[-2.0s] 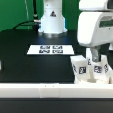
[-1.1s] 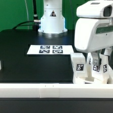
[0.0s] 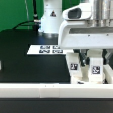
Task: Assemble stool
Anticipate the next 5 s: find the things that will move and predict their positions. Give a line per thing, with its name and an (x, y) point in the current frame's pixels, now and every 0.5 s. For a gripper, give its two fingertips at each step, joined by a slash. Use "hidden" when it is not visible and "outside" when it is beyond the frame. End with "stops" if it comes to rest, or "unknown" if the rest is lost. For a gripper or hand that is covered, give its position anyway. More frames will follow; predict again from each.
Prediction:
white tagged stool leg: (96, 70) (96, 70) (97, 70) (97, 70) (96, 71) (96, 70) (99, 69) (95, 71) stops
white tagged stool leg: (74, 66) (76, 65) (78, 65) (79, 64) (81, 63) (82, 62) (83, 60) (82, 63) stops
white tagged stool leg: (94, 62) (97, 62) (100, 63) (102, 63) (106, 65) (107, 65) (108, 65) (106, 65) stops
round white stool seat: (88, 80) (89, 80) (91, 80) (92, 80) (92, 80) (92, 80) (92, 79) (92, 80) stops
gripper: (90, 64)/(102, 64) (90, 63)/(103, 65) (92, 63)/(103, 65) (95, 63)/(103, 66) (96, 65)/(99, 68) (98, 65)/(96, 68) (100, 64)/(92, 70) (95, 57)/(90, 61) (93, 52)/(90, 55) (87, 53)/(99, 54) (82, 54)/(105, 54)

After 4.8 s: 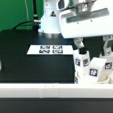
white tagged stool leg: (95, 71) (95, 71) (95, 71) (95, 71) (95, 71) (96, 71) (95, 71) (92, 72) (92, 72) (89, 72) (86, 71)
white tagged stool leg: (82, 63) (82, 63) (82, 63) (82, 63) (82, 62) (82, 62) (82, 62) (79, 63) (78, 63) (81, 62) (85, 61)
round white stool seat: (92, 80) (92, 80) (92, 80) (92, 80) (92, 80) (92, 80) (92, 80) (90, 81) (90, 80) (91, 81) (92, 81)
gripper: (84, 54)/(104, 55) (82, 56)/(109, 54) (84, 57)/(108, 53) (84, 59)/(100, 54) (88, 62)/(99, 56) (87, 66)/(99, 60) (89, 65)/(95, 62) (84, 65)/(94, 63) (83, 64)/(96, 64) (85, 64)/(98, 64) (84, 63)/(96, 65)

